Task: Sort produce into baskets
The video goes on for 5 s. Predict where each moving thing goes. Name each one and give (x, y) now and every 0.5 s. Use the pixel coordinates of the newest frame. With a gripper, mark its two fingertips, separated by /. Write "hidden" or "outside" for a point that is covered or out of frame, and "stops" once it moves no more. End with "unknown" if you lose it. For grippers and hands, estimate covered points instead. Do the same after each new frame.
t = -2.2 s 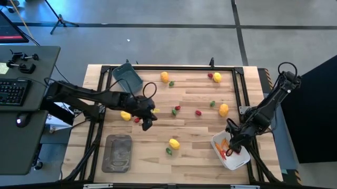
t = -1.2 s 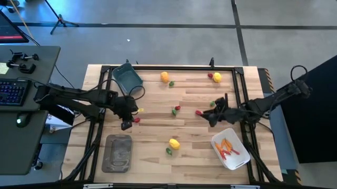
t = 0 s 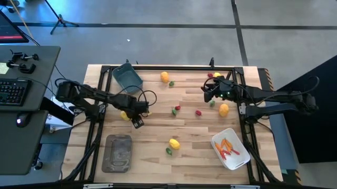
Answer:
green strawberry: (213, 104) (213, 104) (213, 104) (213, 104) hidden hidden (212, 104) (210, 104) hidden hidden (183, 96)
robot's left gripper: (135, 116)/(137, 120) (143, 119)/(143, 119) (130, 147)/(130, 147) (119, 152)/(119, 152) (119, 149)/(120, 150) (120, 150)/(123, 153) (118, 149)/(122, 153) (122, 139)/(125, 142) (126, 134)/(129, 137) (129, 129)/(132, 132) (143, 114)/(143, 114)
robot's right gripper: (201, 87)/(205, 84) (201, 87)/(205, 84) (201, 88)/(204, 85) (197, 94)/(200, 91) (204, 101)/(208, 100) (211, 101)/(219, 101) (209, 102)/(215, 101) (204, 101)/(205, 101) (208, 104)/(212, 101) (207, 104)/(207, 104) (180, 92)/(180, 92)

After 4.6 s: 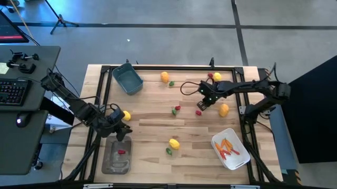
green strawberry: hidden (182, 96) (174, 98) (164, 100) (163, 101) (156, 109) (147, 119) (139, 129) hidden hidden hidden
robot's left gripper: (130, 127)/(132, 130) (144, 110)/(145, 111) (158, 102)/(158, 105) (166, 98)/(166, 103) (166, 99)/(165, 104) (168, 101)/(168, 105) (167, 103)/(167, 103) (144, 127)/(144, 128) (120, 148)/(120, 148) (118, 150)/(118, 151) (115, 149)/(116, 155)
robot's right gripper: (205, 103)/(205, 103) (178, 91)/(178, 91) (173, 94)/(173, 94) (163, 97)/(163, 97) (163, 98)/(163, 97) (163, 98)/(163, 98) (163, 98)/(163, 95) (164, 97)/(165, 91) (167, 100)/(169, 94) (170, 100)/(173, 95) (182, 108)/(185, 100)

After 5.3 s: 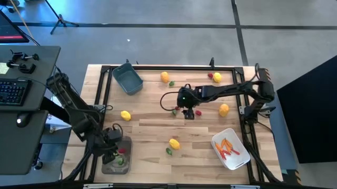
red strawberry: (177, 108) hidden hidden (151, 133) (128, 142) (123, 149) (123, 153) (123, 155) stops
robot's left gripper: (118, 149)/(118, 154) (119, 147)/(120, 151) (117, 143)/(117, 144) (119, 132)/(119, 132) (122, 126)/(122, 126) (123, 125)/(123, 125) (123, 125)/(123, 125) (123, 124)/(123, 124) (123, 124)/(123, 124) (124, 122)/(124, 122) (125, 114)/(125, 114)
robot's right gripper: (182, 112)/(182, 104) (178, 112)/(177, 106) (173, 112)/(174, 111) (156, 130)/(156, 129) (128, 143)/(128, 142) (126, 149)/(126, 148) (124, 152)/(125, 149) (121, 152)/(123, 145) (146, 109)/(147, 109) (154, 102)/(154, 102) (169, 87)/(170, 86)

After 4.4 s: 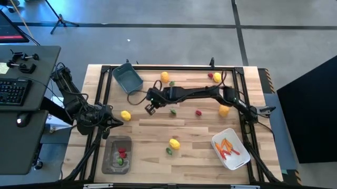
green strawberry: (172, 83) hidden hidden hidden hidden hidden (171, 82) (171, 82) (171, 83) (165, 95) (154, 113)
robot's left gripper: (123, 123)/(123, 123) (125, 115)/(125, 115) (126, 113)/(126, 113) (126, 112)/(126, 112) (125, 115)/(125, 115) (125, 118)/(125, 118) stops
robot's right gripper: (153, 103)/(153, 103) (167, 89)/(168, 88) (170, 86)/(175, 81) (171, 87)/(175, 82) (171, 83)/(172, 83) (173, 84)/(175, 80) (174, 82)/(175, 78) (174, 82)/(174, 80) (173, 81)/(173, 81) (175, 86)/(175, 86) (164, 105)/(164, 105)

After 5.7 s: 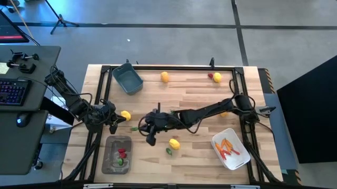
green strawberry: (134, 129) (125, 140) (122, 149) (125, 154) stops
red strawberry: hidden (198, 113) (198, 113) hidden (198, 113) (198, 113) (198, 113) hidden hidden hidden (135, 146)
robot's right gripper: (140, 129)/(140, 129) (128, 140)/(128, 140) (126, 149)/(126, 149) (126, 151)/(127, 147) (151, 124)/(153, 119) (187, 110)/(189, 105) (199, 114)/(202, 108) (198, 116)/(199, 114) (175, 118)/(175, 118) (145, 137)/(145, 136) (135, 145)/(135, 145)

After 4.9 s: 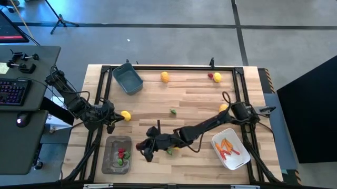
red strawberry: (138, 146) (124, 146) (124, 148) hidden (129, 148) stops
robot's left gripper: (124, 118)/(124, 118) (124, 117)/(124, 117) (124, 117)/(124, 117) (125, 118)/(125, 118) (130, 117)/(130, 117) (138, 114)/(138, 114) (153, 114)/(153, 114) (166, 109)/(167, 111) (171, 108)/(172, 113) stops
robot's right gripper: (137, 145)/(138, 145) (123, 146)/(123, 146) (123, 147)/(125, 145) (125, 148)/(127, 144) (141, 133)/(141, 133) (152, 133)/(152, 133) (179, 120)/(179, 120) (189, 117)/(189, 117) (191, 118)/(191, 118) stops

